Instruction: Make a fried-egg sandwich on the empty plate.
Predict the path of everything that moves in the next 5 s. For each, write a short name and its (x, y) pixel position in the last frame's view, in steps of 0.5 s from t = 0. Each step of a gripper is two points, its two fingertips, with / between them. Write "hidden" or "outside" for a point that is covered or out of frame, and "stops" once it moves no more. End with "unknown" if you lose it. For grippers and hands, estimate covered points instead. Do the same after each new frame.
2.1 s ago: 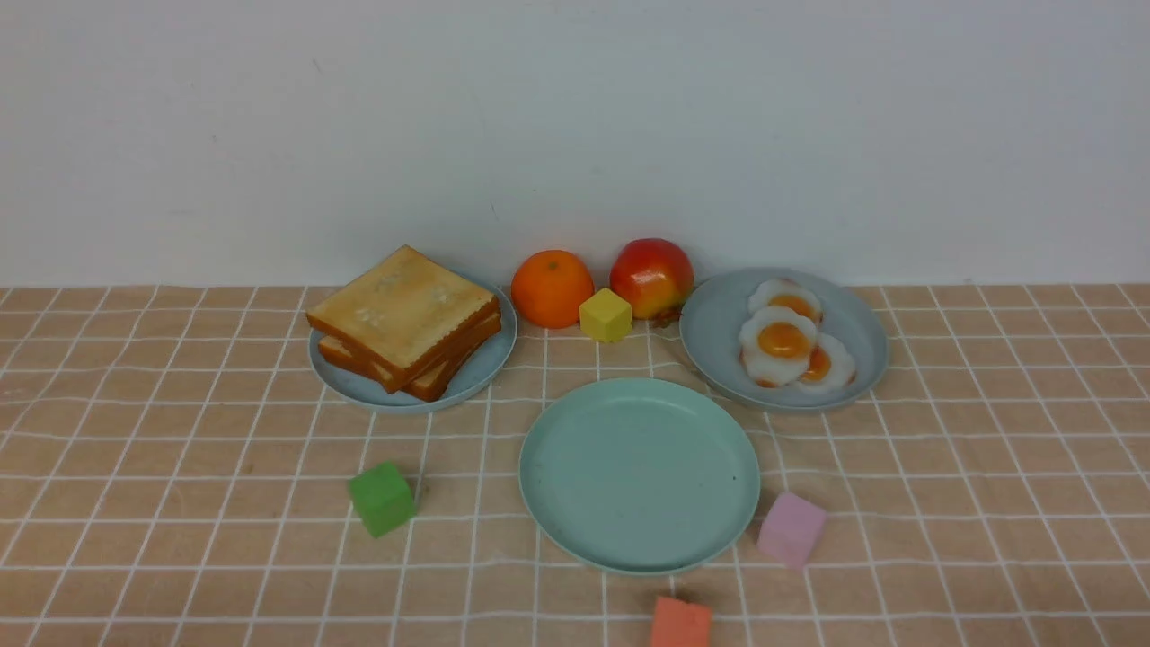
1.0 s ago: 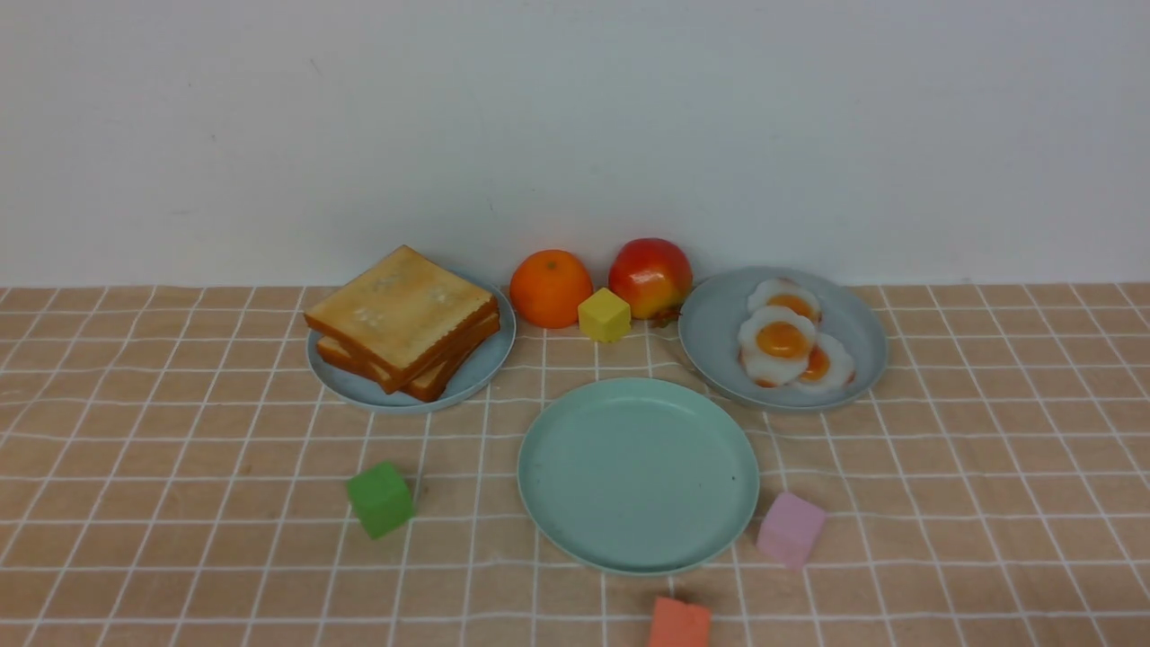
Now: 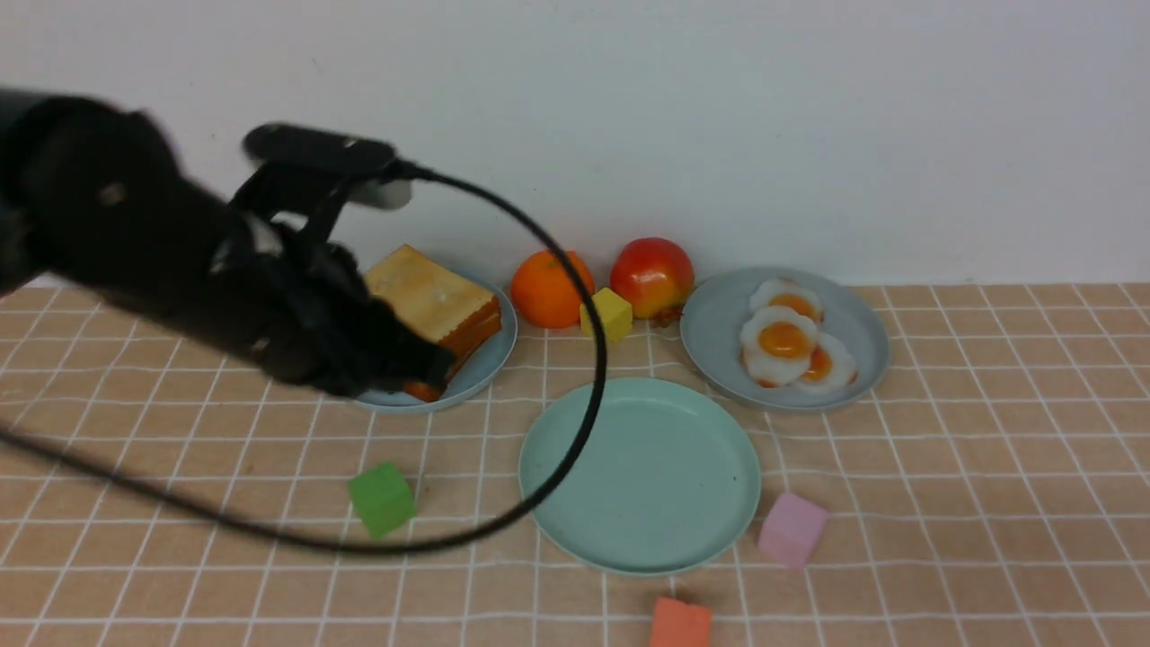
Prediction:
toast slice: (402, 315) (401, 316) (402, 316) (404, 316) (405, 317) (396, 277) (526, 357) (635, 449) (639, 466) (643, 483) (643, 483)
robot's left gripper: (396, 372)/(396, 372) (398, 306)/(433, 325) (403, 311)/(448, 344) (406, 294)/(453, 326) (407, 327)/(450, 358) (413, 315)/(432, 329) (522, 302)/(536, 316) (679, 483)/(688, 502) (652, 482)/(663, 513) (622, 364)/(653, 400) (381, 376)/(381, 376)
robot's right gripper: outside outside outside outside outside outside outside outside outside (1119, 511)/outside (881, 379)/(924, 393)

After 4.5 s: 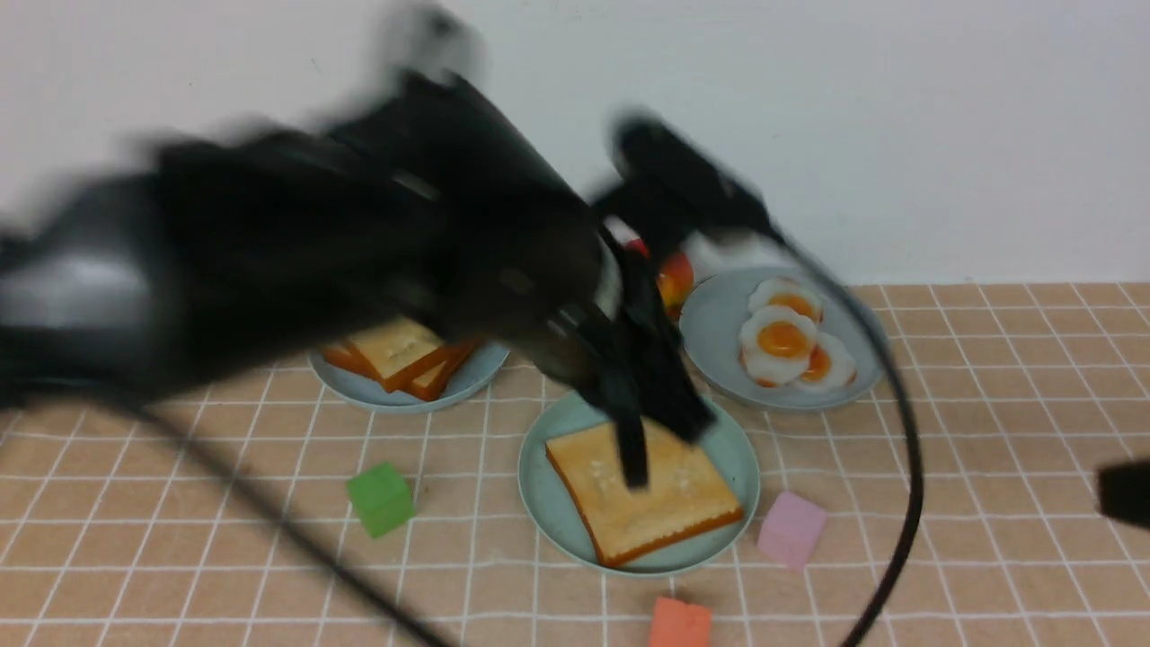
fried egg: (778, 345) (778, 345) (778, 345) (778, 345) (772, 345) (770, 334) (764, 339) (670, 448) (642, 467) stops
robot's left gripper: (622, 364)/(653, 400) (381, 376)/(381, 376) (344, 429)/(344, 429) (345, 426)/(345, 426) (346, 426)/(346, 426) (345, 426)/(346, 426) (340, 418)/(342, 420) (310, 459)/(313, 462) (308, 461)/(311, 464) (393, 538)/(393, 538) (412, 338)/(412, 338)
robot's right gripper: (1119, 511)/outside (881, 379)/(924, 393) (794, 305)/(828, 313) (785, 312)/(818, 319) (786, 316)/(812, 321) (794, 325)/(802, 326) (820, 277)/(828, 278) (695, 413)/(703, 414) (669, 435)/(691, 440) (786, 404)/(807, 401) (1024, 467)/(1025, 467)

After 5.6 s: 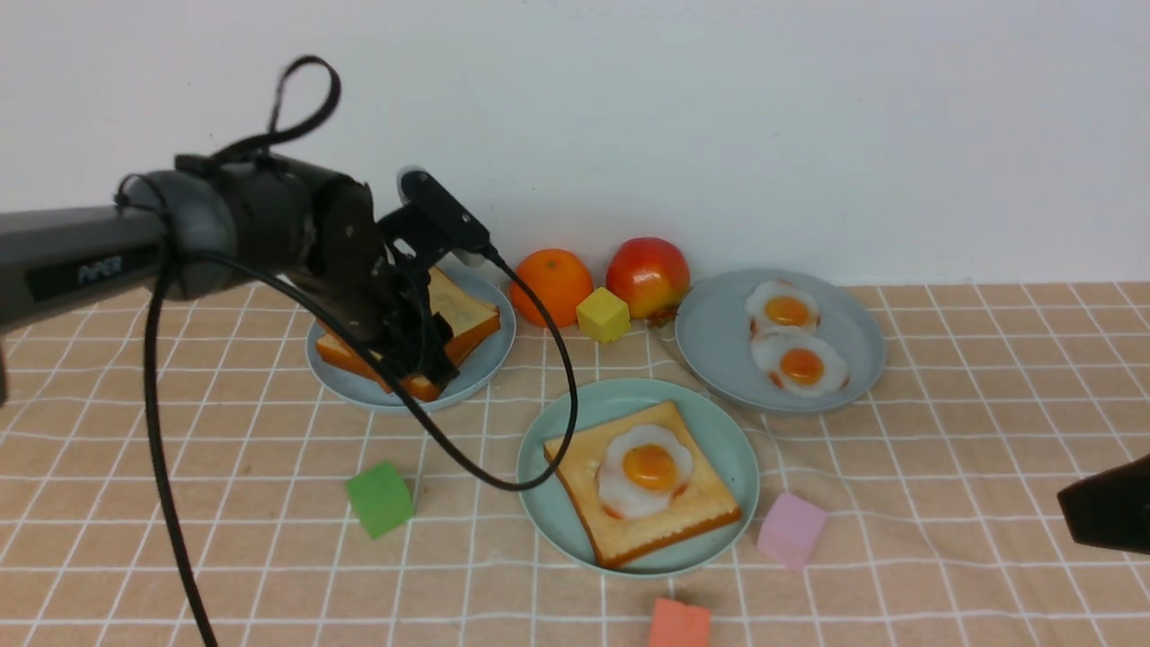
toast slice: (408, 325) (425, 304) (442, 283) (535, 355) (648, 463) (645, 470) stops
robot's left gripper: (403, 325)/(434, 359) (411, 346)/(431, 366) (419, 335)/(425, 341) (626, 435)/(632, 444) (646, 488)/(650, 497) (637, 489)/(652, 520) (660, 380)/(693, 413) (391, 412)/(391, 412) (306, 537)/(306, 537) (317, 571)/(317, 571) (317, 573)/(317, 573)
robot's right gripper: (1068, 510)/(1070, 510) (1049, 515)/(1053, 514) (1069, 538)/(1075, 535) outside outside outside outside outside outside outside outside

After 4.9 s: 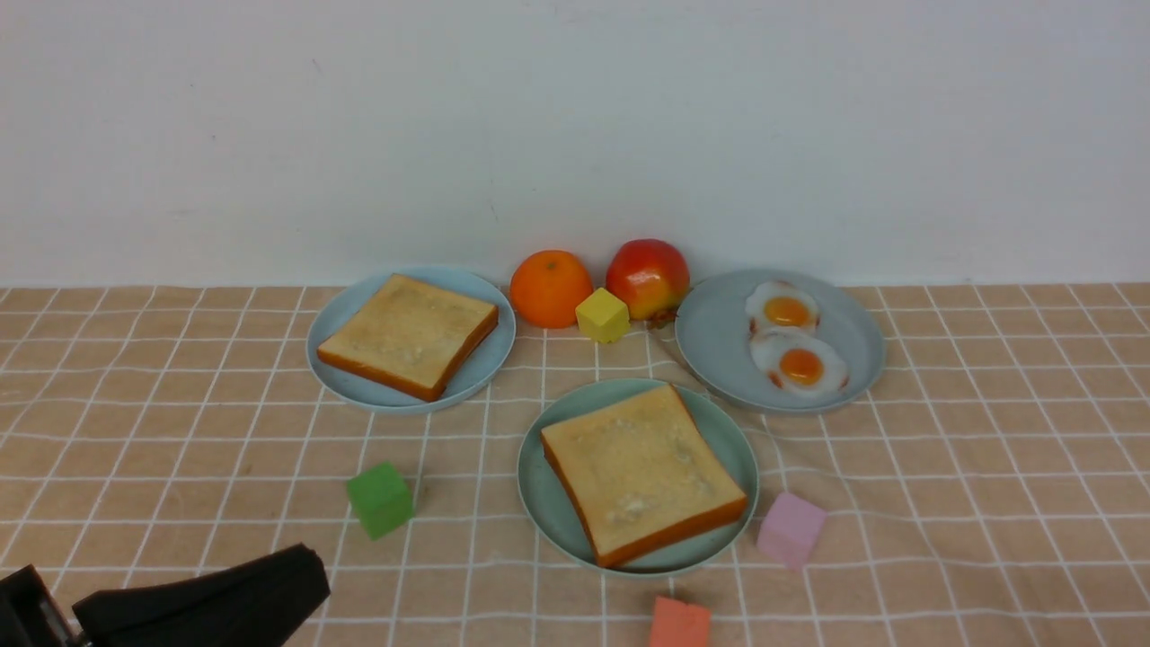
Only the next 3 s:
robot's left gripper: (317, 572)/(317, 572) (324, 593)/(325, 594) (323, 593)/(325, 596) (315, 585)/(317, 587) outside outside outside

